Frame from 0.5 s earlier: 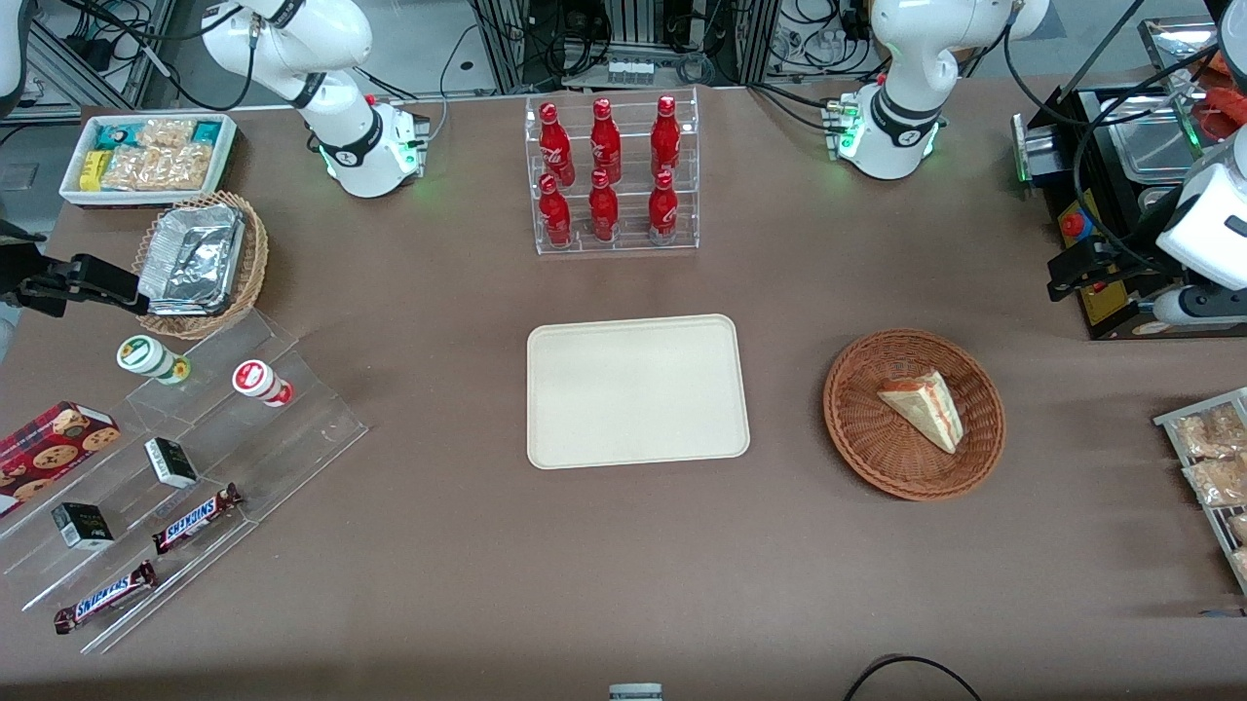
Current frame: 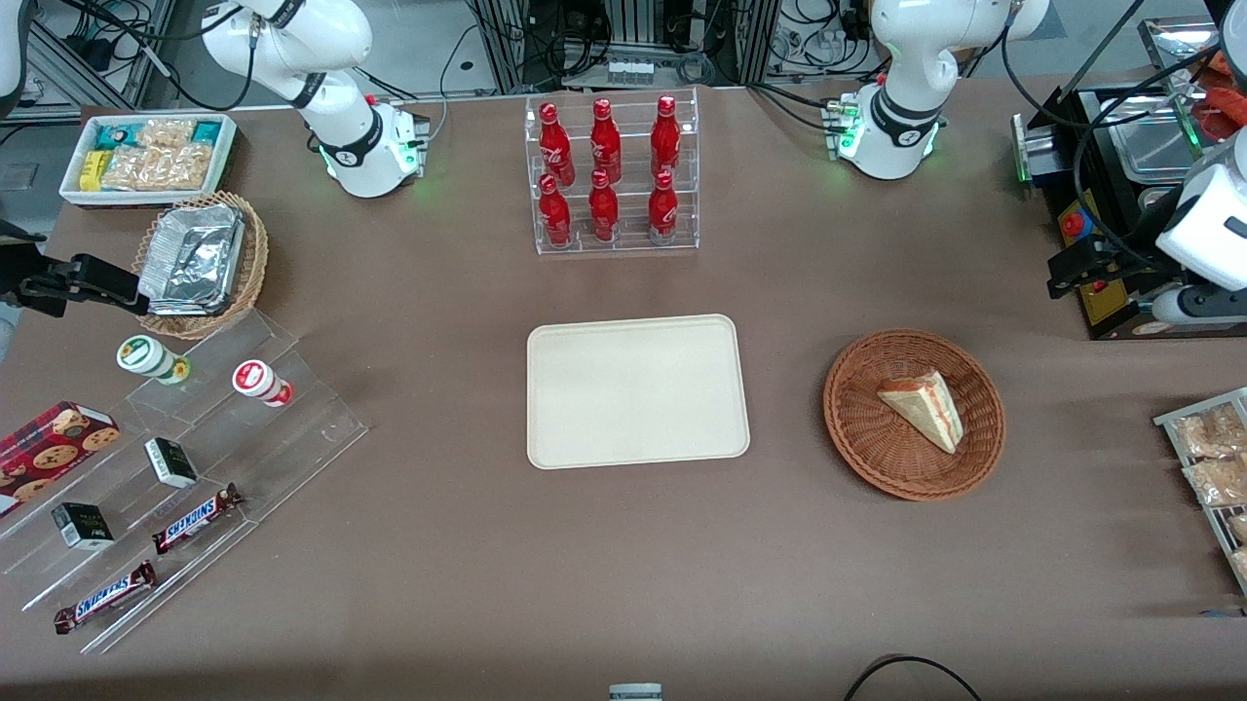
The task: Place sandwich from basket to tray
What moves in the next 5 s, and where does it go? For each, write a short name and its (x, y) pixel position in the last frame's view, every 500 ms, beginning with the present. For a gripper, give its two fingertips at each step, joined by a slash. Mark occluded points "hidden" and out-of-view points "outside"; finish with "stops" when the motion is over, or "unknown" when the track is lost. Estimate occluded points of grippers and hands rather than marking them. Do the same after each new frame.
triangular sandwich: (926, 407) (926, 407) (926, 407) (926, 407) (926, 407) (926, 407) (926, 407) (918, 389) (796, 385) (696, 389) (650, 392)
gripper: (1053, 292)/(1134, 287) (1007, 358)/(1077, 351) (971, 397)/(1023, 373) (935, 401)/(972, 366) (915, 401)/(950, 365) (908, 406)/(941, 372) (913, 404)/(928, 388) (915, 377)/(922, 370) (782, 340)/(791, 337) (670, 349)/(679, 347) (632, 360)/(641, 358)

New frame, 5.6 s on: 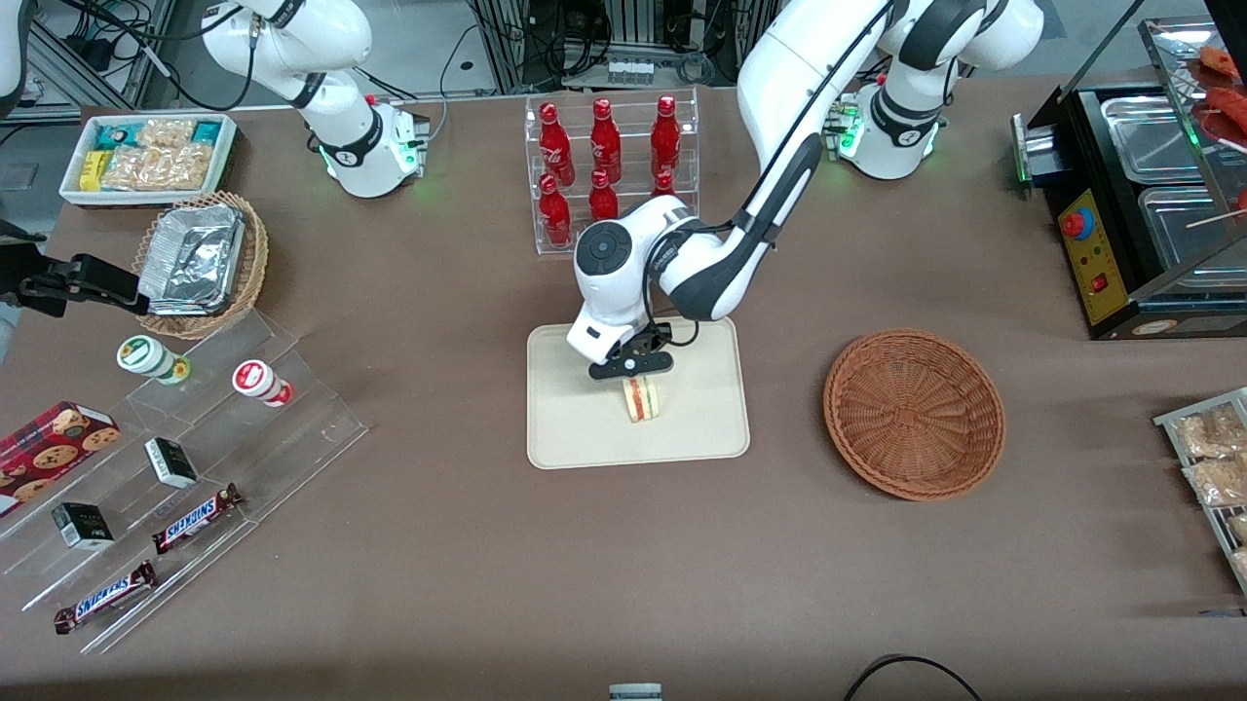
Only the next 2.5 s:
gripper: (630, 359)/(641, 358) (619, 357)/(666, 347) (727, 336)/(790, 311) (883, 285)/(959, 269) (1015, 262)/(1098, 260) (1072, 263)/(1155, 260)

